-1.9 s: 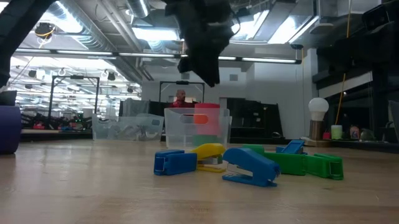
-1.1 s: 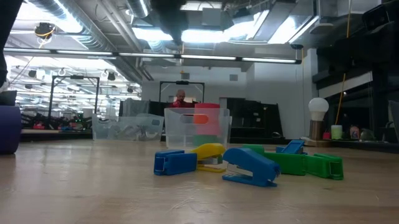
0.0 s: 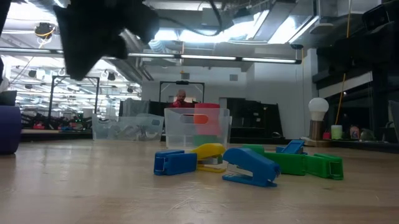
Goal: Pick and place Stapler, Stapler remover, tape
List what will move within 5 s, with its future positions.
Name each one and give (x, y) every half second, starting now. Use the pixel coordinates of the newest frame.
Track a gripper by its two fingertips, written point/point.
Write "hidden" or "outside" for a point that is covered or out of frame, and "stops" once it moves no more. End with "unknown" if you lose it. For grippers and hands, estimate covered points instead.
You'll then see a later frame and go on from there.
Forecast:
purple tape roll: (1, 130) (1, 130) (1, 130) (38, 121) (74, 111) (142, 82) (218, 47) (220, 53) (221, 59) (221, 65) (218, 74)
robot's left gripper: (75, 79)/(69, 75) (39, 95)/(27, 92) (17, 98)/outside (28, 124)/outside (62, 114)/(47, 113) (167, 60)/(166, 61) (216, 45)/(216, 48) (227, 52)/(227, 58) (223, 56)/(224, 61) (217, 65)/(217, 71) (215, 70)/(215, 75)

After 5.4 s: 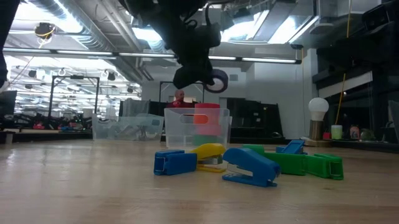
purple tape roll: (215, 81) (215, 81) (215, 81) (215, 81) (212, 85) (209, 88) (208, 90) (209, 94) (210, 95) (209, 97) (206, 97)
robot's left gripper: (214, 78)/(213, 84) (214, 78)/(213, 84) (214, 78)/(213, 84) (214, 78)/(213, 84) (215, 78)/(214, 84) (207, 85)/(205, 91) (208, 87)/(205, 93) (209, 92)/(206, 98) (210, 92)/(207, 98) (207, 94)/(203, 103) (207, 92)/(203, 102)

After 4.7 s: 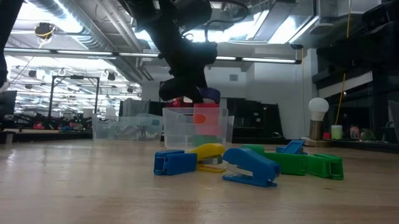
robot's left gripper: (207, 94)/(202, 104) (207, 86)/(203, 97) (208, 81)/(206, 90) (211, 78)/(212, 84) (220, 71)/(220, 72) (205, 97)/(204, 97) (197, 123)/(197, 123) (206, 108)/(206, 108) (219, 55)/(219, 55) (217, 43)/(217, 43) (217, 44)/(217, 44)
robot's right gripper: (338, 50)/(320, 57) (338, 50)/(320, 57) (338, 50)/(320, 57) (338, 50)/(320, 57) (338, 50)/(320, 57) (338, 50)/(320, 57) (338, 50)/(320, 57) (338, 50)/(320, 57) (338, 40)/(320, 49) outside/(322, 20) outside/(367, 39)

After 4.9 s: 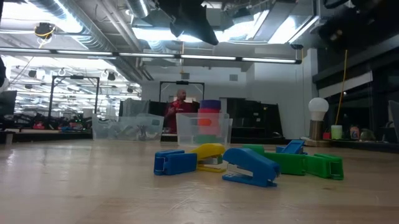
gray translucent bin: (395, 123) (395, 123) (384, 132) (364, 139) (342, 136) (334, 133) (334, 133) (334, 133) (334, 133) (321, 130) (260, 127)
blue stapler: (292, 152) (292, 152) (292, 152) (292, 152) (281, 152) (274, 152) (274, 152) (274, 152) (274, 152) (267, 152) (246, 152)
blue stapler: (287, 154) (287, 154) (287, 154) (287, 154) (265, 154) (251, 154) (251, 154) (251, 154) (251, 154) (239, 153) (205, 152)
green stapler: (324, 166) (324, 166) (324, 166) (324, 166) (318, 166) (315, 166) (315, 166) (315, 166) (315, 166) (307, 166) (303, 166)
green stapler: (283, 164) (283, 164) (283, 164) (283, 164) (281, 164) (279, 164) (279, 164) (279, 164) (279, 164) (272, 165) (268, 165)
robot's left gripper: (217, 44)/(217, 44) (217, 44)/(217, 44) (217, 44)/(217, 44) (218, 44)/(218, 44) (213, 48)/(213, 48) (207, 43)/(207, 43) (203, 34)/(203, 34) stops
robot's right gripper: outside/(346, 25) outside outside/(391, 137) (396, 151)/(345, 144) (287, 126)/(265, 118) (232, 91)/(221, 86) (281, 21)/(264, 33) outside outside outside (324, 149)/(313, 149)

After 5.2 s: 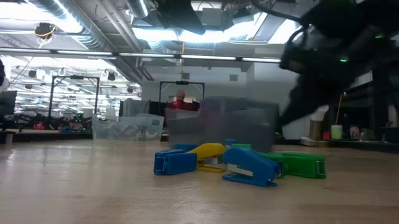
gray translucent bin: (222, 126) (198, 125) (198, 125) (198, 125) (198, 125) (198, 125) (198, 125) (173, 126) (165, 126) stops
yellow stapler: (206, 157) (206, 157) (206, 157) (206, 157) (206, 157) (206, 157) (197, 156) (127, 150) (108, 149) stops
blue stapler: (251, 167) (251, 167) (251, 167) (251, 167) (251, 167) (251, 167) (248, 168) (183, 167) (166, 167) stops
blue stapler: (175, 162) (175, 162) (175, 162) (175, 162) (175, 162) (175, 162) (175, 162) (154, 162) (148, 162) stops
blue stapler: (186, 151) (170, 151) (170, 151) (170, 151) (170, 151) (170, 151) (170, 151) hidden hidden hidden hidden
green stapler: (302, 166) (302, 166) (302, 166) (302, 166) (302, 166) (302, 166) (298, 167) (199, 158) (171, 155) stops
green stapler: (267, 165) (267, 165) (267, 165) (267, 165) (267, 165) (267, 165) (259, 165) (179, 156) (158, 154) stops
green stapler: (237, 158) (237, 158) (237, 158) (237, 158) (237, 158) (237, 158) (225, 158) (152, 152) (132, 150) stops
robot's left gripper: (203, 34)/(203, 34) (190, 39)/(190, 38) (167, 77)/(167, 77) (141, 95)/(141, 95) (186, 90)/(186, 90) (190, 80)/(190, 80) (182, 83)/(182, 83) (175, 87)/(175, 87) (171, 89)/(171, 89) (141, 84)/(141, 84) (132, 88)/(131, 88)
robot's right gripper: (281, 131)/(279, 133) (242, 76)/(239, 87) (271, 16)/(260, 38) outside/(308, 2) (373, 60)/(339, 84) (366, 139)/(315, 139) (332, 197)/(278, 177) (186, 174)/(169, 161) (212, 135)/(191, 128) (289, 82)/(259, 92) (327, 42)/(303, 59)

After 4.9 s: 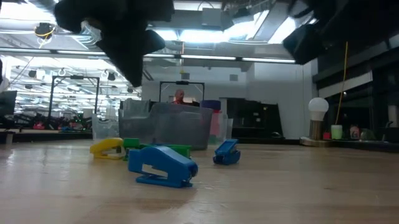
gray translucent bin: (165, 126) (165, 126) (165, 126) (165, 126) (165, 126) (165, 126) (165, 126) (165, 126) (166, 126) (163, 126) (133, 127)
robot's left gripper: (137, 86)/(137, 86) (132, 93)/(124, 94) (136, 96)/(128, 96) (137, 97)/(130, 97) (139, 98)/(133, 99) (139, 99)/(134, 99) (139, 99)/(131, 99) (139, 101)/(130, 100) (150, 117)/(141, 119) (140, 127)/(136, 128) (144, 125)/(144, 125)
robot's right gripper: (323, 49)/(298, 65) (332, 38)/(311, 53) (339, 33)/(319, 49) (322, 42)/(314, 53) (331, 26)/(318, 40) (357, 37)/(332, 53) (351, 45)/(328, 53) (355, 46)/(331, 52) stops

